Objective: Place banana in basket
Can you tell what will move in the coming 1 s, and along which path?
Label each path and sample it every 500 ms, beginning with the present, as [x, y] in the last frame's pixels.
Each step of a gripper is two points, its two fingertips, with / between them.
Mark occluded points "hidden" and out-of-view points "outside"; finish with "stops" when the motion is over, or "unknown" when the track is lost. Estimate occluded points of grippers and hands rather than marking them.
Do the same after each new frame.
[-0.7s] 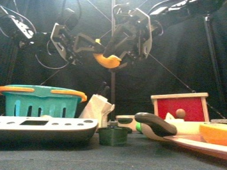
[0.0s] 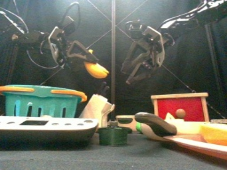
yellow toy banana: [95, 68] [78, 69] [65, 87]
robot's left gripper: [90, 63]/[90, 55] [75, 64]/[76, 57] [62, 82]/[66, 78]

